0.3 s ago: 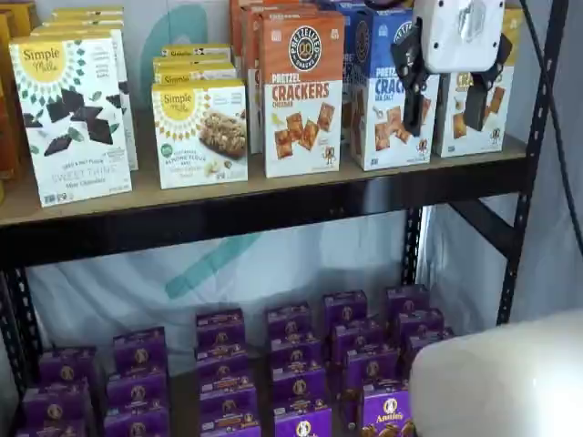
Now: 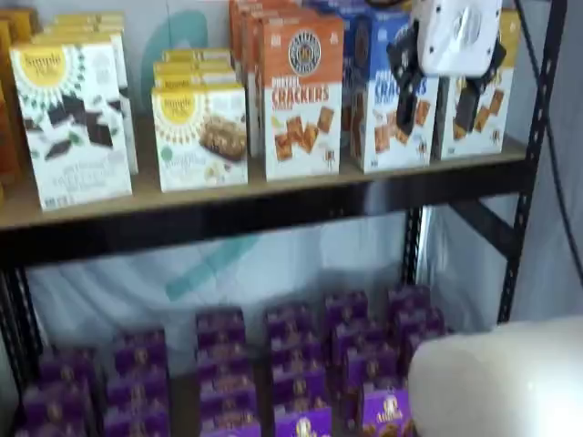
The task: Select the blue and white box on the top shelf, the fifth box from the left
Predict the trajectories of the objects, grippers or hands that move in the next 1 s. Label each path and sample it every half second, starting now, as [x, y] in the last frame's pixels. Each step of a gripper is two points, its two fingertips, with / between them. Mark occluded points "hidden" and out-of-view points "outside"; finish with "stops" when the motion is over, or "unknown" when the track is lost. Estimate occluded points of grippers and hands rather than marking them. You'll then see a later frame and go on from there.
robot gripper: [404, 135]/[465, 132] [403, 137]/[463, 133] [394, 119]/[455, 115]

